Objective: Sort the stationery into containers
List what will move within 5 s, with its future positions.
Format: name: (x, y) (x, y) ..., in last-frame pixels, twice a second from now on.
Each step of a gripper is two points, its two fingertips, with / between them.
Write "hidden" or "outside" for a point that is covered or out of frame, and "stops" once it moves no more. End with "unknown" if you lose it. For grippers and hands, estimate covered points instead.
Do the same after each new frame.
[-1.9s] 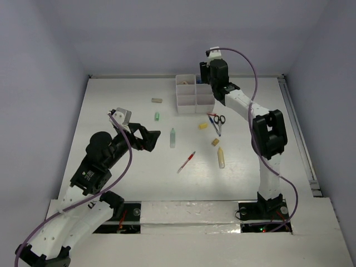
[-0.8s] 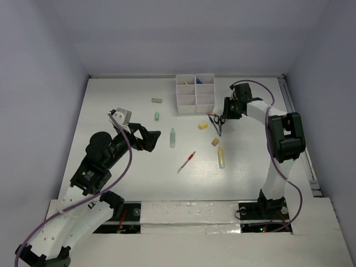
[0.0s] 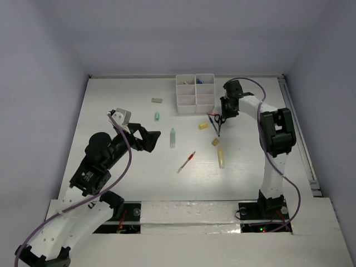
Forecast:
black-handled scissors: (220, 122) (224, 119) (225, 111) (215, 91) (207, 78) (205, 82) (203, 87) (202, 91) stops
blue pen: (214, 125) (208, 125) (204, 125) stops
robot's left gripper: (142, 124)/(160, 132) (142, 124)/(161, 132) (142, 124)/(161, 132) (143, 125)/(162, 132) (142, 124)/(161, 131) (141, 124)/(160, 130) (140, 123)/(159, 129) (134, 123)/(153, 122) (143, 118)/(161, 113) (149, 98)/(166, 97) (148, 98)/(164, 99)
robot's right gripper: (224, 118)/(226, 118) (227, 117)/(227, 117) (236, 103)/(236, 103) (218, 81)/(218, 81) (216, 72)/(216, 72) (214, 78)/(214, 78) (208, 80)/(217, 79) (210, 92)/(225, 92) (215, 118)/(229, 117) stops

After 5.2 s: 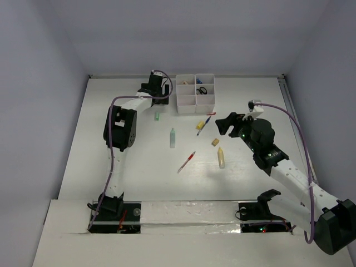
robot's left gripper: (149, 100)/(164, 101) (154, 100)/(161, 101) (152, 95)/(160, 95) (179, 79)/(187, 78) (182, 91)/(191, 91) (182, 87)/(193, 86) (180, 89)/(194, 89) (167, 85)/(188, 86) (143, 111)/(165, 116) (145, 122)/(165, 129) (144, 121)/(165, 129)
robot's right gripper: (216, 120)/(229, 119) (216, 120)/(229, 119) (216, 120)/(229, 120) (216, 120)/(229, 119) (216, 120)/(229, 119) (216, 120)/(229, 120) (216, 120)/(229, 120) (213, 125)/(226, 125) (212, 137)/(224, 137) (210, 140)/(221, 139) (209, 143)/(219, 142)

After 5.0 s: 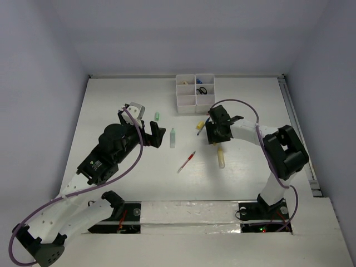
robot's left gripper: (144, 121)/(165, 129) (144, 121)/(165, 129) (144, 121)/(164, 128) (143, 121)/(164, 128) (143, 121)/(164, 128) (144, 121)/(164, 128) (148, 125)/(167, 130) (166, 141)/(183, 144) (169, 140)/(179, 142) (173, 139)/(176, 139) (169, 136)/(173, 137)
robot's right gripper: (209, 143)/(219, 142) (211, 141)/(217, 140) (193, 101)/(198, 101) (184, 87)/(189, 88) (183, 86)/(189, 87) (182, 86)/(190, 87) (190, 88)/(198, 89) (199, 105)/(208, 104) (201, 109)/(209, 108) (201, 112)/(209, 111) (193, 117)/(201, 115)

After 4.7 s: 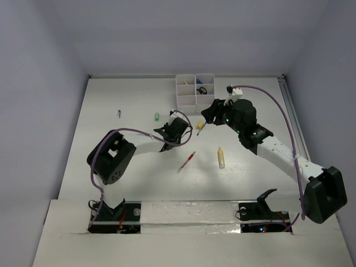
green highlighter: hidden hidden (174, 132) (172, 130) (172, 126) (175, 125) (173, 128) (171, 130) (169, 129) (160, 125) (140, 118)
robot's left gripper: (172, 139)/(175, 139) (171, 131)/(174, 132) (171, 135)/(175, 136) (170, 136)/(176, 137) (172, 133)/(183, 137) (168, 135)/(179, 139) (175, 137)/(182, 142) (176, 136)/(180, 139) (178, 139)/(179, 140) (167, 133)/(169, 134) (138, 124)/(140, 124)
robot's right gripper: (201, 112)/(209, 111) (180, 126)/(188, 125) (170, 128)/(177, 127) (171, 128)/(172, 128) (171, 121)/(172, 121) (174, 118)/(174, 118) (170, 121)/(170, 121) (169, 124)/(169, 123) (169, 124)/(169, 124) (168, 126)/(167, 122) (156, 113)/(163, 111)

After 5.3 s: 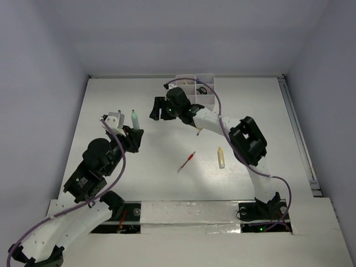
green highlighter: (135, 121) (145, 125) (146, 126) (153, 125) (172, 112) (177, 113) (179, 115) stops
green highlighter cap: (157, 116) (157, 116) (157, 116) (155, 114) (182, 92) (187, 92) (184, 94) (185, 94) (183, 95) stops
robot's left gripper: (140, 129)/(143, 129) (149, 132)/(151, 133) (151, 133)/(153, 134) (158, 132)/(160, 133) (177, 121)/(179, 122) (183, 123)/(183, 125) (185, 125)/(185, 127) stops
robot's right gripper: (151, 115)/(161, 115) (153, 115)/(163, 115) (156, 116)/(158, 116) (155, 111)/(157, 111) (181, 91)/(182, 90) (186, 90)/(187, 89) (184, 91)/(184, 90) (184, 91)/(184, 91) (182, 95)/(181, 94) (182, 92)/(182, 92) (182, 92)/(182, 91)

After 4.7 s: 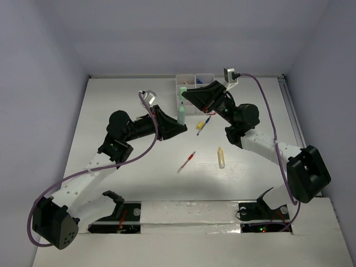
green highlighter: (181, 115) (180, 116) (180, 116) (183, 118) (187, 119) (191, 118) (180, 123) (183, 107) (185, 92) (188, 92) (191, 92)
green highlighter cap: (183, 94) (182, 98) (181, 103) (185, 106) (190, 108) (195, 107) (182, 110) (184, 95) (186, 81) (189, 82) (191, 83)
robot's left gripper: (186, 125)/(187, 126) (186, 125)/(186, 126) (184, 126)/(185, 127) (186, 126)/(187, 127) (190, 127)/(190, 128) (192, 129)/(193, 129) (171, 124)/(181, 132) (147, 127)/(165, 135) (144, 126)/(163, 135) stops
robot's right gripper: (183, 91)/(182, 90) (181, 95)/(180, 94) (180, 103)/(179, 102) (180, 106)/(180, 105) (188, 109)/(188, 108) (192, 109)/(192, 109) (182, 105)/(183, 105) (183, 94)/(185, 94) (187, 80)/(189, 80) (191, 81)/(193, 81) (191, 81)/(194, 81)

